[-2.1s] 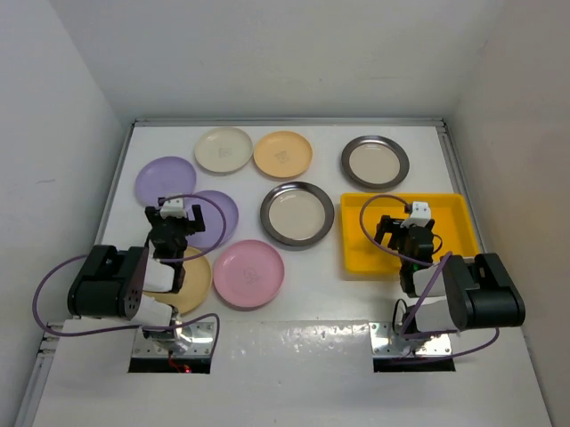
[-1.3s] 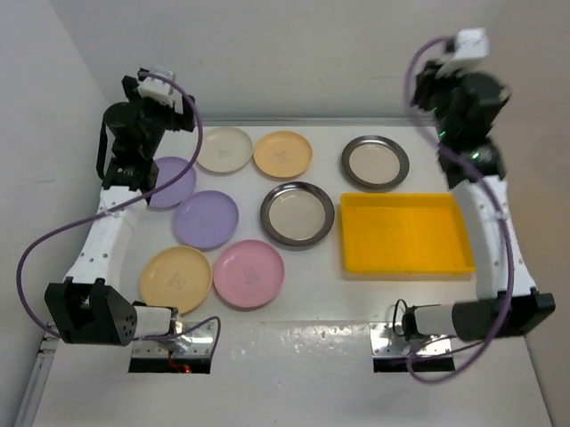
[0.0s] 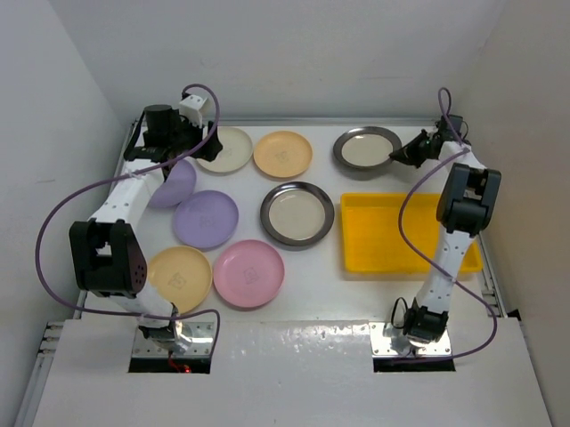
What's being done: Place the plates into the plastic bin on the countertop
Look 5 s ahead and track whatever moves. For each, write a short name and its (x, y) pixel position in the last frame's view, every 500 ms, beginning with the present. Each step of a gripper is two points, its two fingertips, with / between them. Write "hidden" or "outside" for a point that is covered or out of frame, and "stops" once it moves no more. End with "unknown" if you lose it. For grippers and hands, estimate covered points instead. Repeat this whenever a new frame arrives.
steel-rimmed plate: (367, 148) (398, 140) (396, 222) (394, 234) stops
steel-rimmed plate: (297, 213) (297, 213) (297, 213) (297, 213) (297, 213) (295, 215) (284, 215) (332, 176) (396, 218) (396, 232) (396, 232)
pink plate: (248, 273) (248, 273) (248, 273) (248, 273) (248, 273) (247, 275) (241, 286) stops
robot's left gripper: (202, 137)/(222, 146) (203, 136)/(223, 147) (209, 153)/(229, 164) (205, 152)/(227, 165) (199, 155)/(223, 168) (191, 154)/(216, 165) (192, 154)/(216, 166) (193, 154)/(217, 165) (199, 161)/(222, 172) (199, 165)/(222, 176) (187, 172)/(213, 177)
robot's right gripper: (393, 156)/(393, 157) (427, 157)/(428, 158) (416, 242)/(416, 243) (424, 218)/(450, 239) (319, 168)/(345, 168) (305, 196)/(314, 195) (306, 210)/(307, 210) (380, 161)/(381, 162) (421, 239)/(421, 241) (418, 236)/(438, 261) (347, 134)/(367, 143)

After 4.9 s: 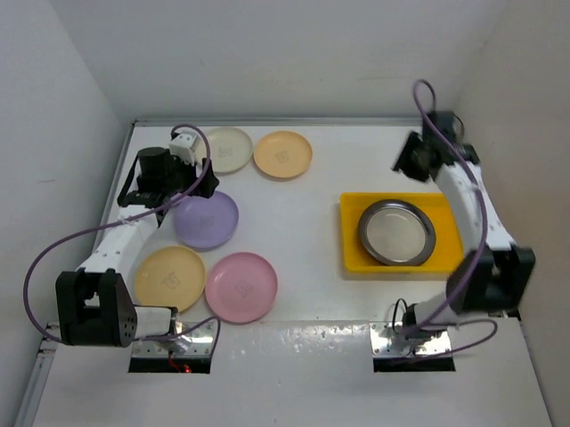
orange plate: (283, 154) (283, 154) (285, 153) (394, 181) (394, 233) (399, 231) stops
purple plate: (206, 219) (206, 219) (206, 219) (206, 219) (207, 219) (213, 218) (241, 193) (274, 187) (320, 182) (380, 218) (400, 230)
robot's left gripper: (193, 173)/(218, 180) (171, 170)/(198, 174) (163, 173)/(191, 175) (159, 213)/(180, 206) (172, 232)/(191, 225) (187, 223)/(187, 223) (227, 164)/(227, 164) (246, 173)/(246, 173) (215, 167)/(236, 177) (166, 210)/(186, 222) (168, 207)/(188, 220)
robot's right gripper: (394, 169)/(407, 175) (303, 153)/(313, 162) (311, 163)/(311, 164) (429, 194)/(429, 194) (422, 249)/(422, 250) (416, 237)/(441, 257) (332, 175)/(358, 173) (301, 174)/(304, 173) (375, 185)/(376, 185) (431, 250)/(431, 250) (415, 237)/(440, 255)

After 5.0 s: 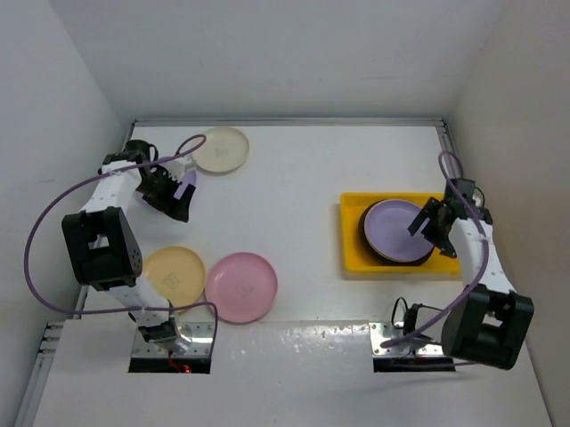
pink plate: (241, 286) (241, 286) (251, 279) (364, 184) (402, 228) stops
orange plate: (170, 279) (170, 279) (170, 279) (170, 279) (170, 279) (173, 278) (177, 277) (218, 214) (224, 207) (313, 196) (403, 215)
robot's left gripper: (168, 207)/(188, 220) (148, 211)/(171, 218) (134, 228)/(160, 233) (135, 219)/(160, 223) (137, 218)/(161, 222) (138, 251)/(157, 264) (156, 264)/(156, 264) (194, 197)/(194, 197) (199, 194)/(199, 194) (170, 180)/(191, 187) (167, 184)/(187, 189)
robot's right gripper: (413, 234)/(439, 250) (273, 239)/(291, 228) (268, 263)/(269, 263) (402, 198)/(403, 199) (424, 242)/(431, 250) (413, 222)/(441, 237) (358, 202)/(388, 204) (249, 195)/(268, 186) (255, 194)/(256, 193) (383, 186)/(384, 186) (434, 235)/(435, 236)

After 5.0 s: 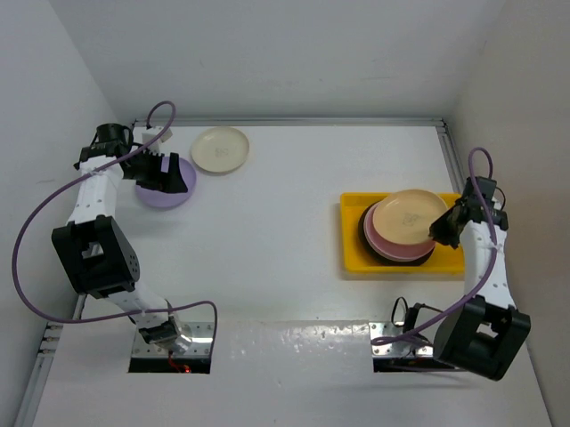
orange plate: (410, 217) (401, 227) stops
purple plate: (166, 182) (166, 182) (166, 182) (166, 182) (182, 186) (217, 196) (233, 195) (333, 192) (408, 212) (404, 221) (403, 226)
robot's left gripper: (167, 184)/(187, 189) (165, 186)/(186, 191) (143, 189)/(166, 188) (132, 197)/(151, 190) (155, 195)/(155, 195) (195, 178)/(195, 178) (205, 179)/(206, 180) (192, 176)/(211, 182) (188, 179)/(207, 183) (177, 161)/(200, 156) (203, 150)/(206, 150)
robot's right gripper: (433, 235)/(434, 237) (416, 240)/(439, 257) (365, 140)/(393, 148) (314, 154)/(339, 156) (303, 159)/(325, 155) (252, 184)/(273, 176) (264, 189)/(265, 189) (397, 184)/(397, 184) (423, 241)/(430, 248) (428, 216)/(456, 237) (422, 190)/(454, 206)

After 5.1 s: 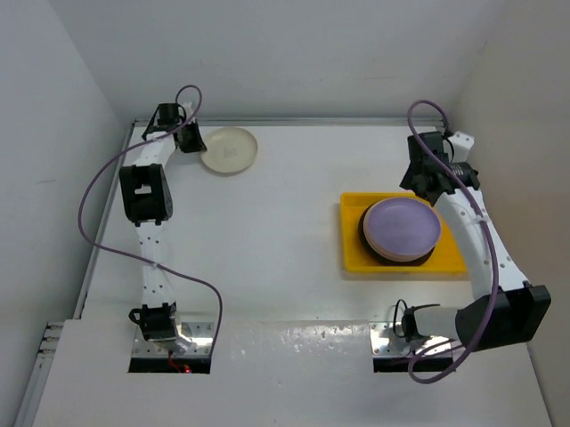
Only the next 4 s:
cream plate: (229, 149) (236, 169) (244, 183) (277, 189) (388, 194) (408, 223) (403, 224) stops
robot's left gripper: (206, 150)/(206, 150) (219, 154)/(219, 154) (227, 170)/(227, 170) (225, 167)/(240, 173) (208, 159)/(226, 164) (208, 164)/(225, 168) (204, 166)/(221, 168) (201, 178)/(219, 180) (198, 195)/(217, 199)
robot's right gripper: (419, 186)/(452, 200) (312, 166)/(342, 161) (276, 173)/(291, 172) (290, 187)/(290, 187) (428, 218)/(428, 218) (430, 240)/(435, 245) (427, 233)/(452, 258) (434, 242)/(456, 275) (419, 264)/(439, 296)

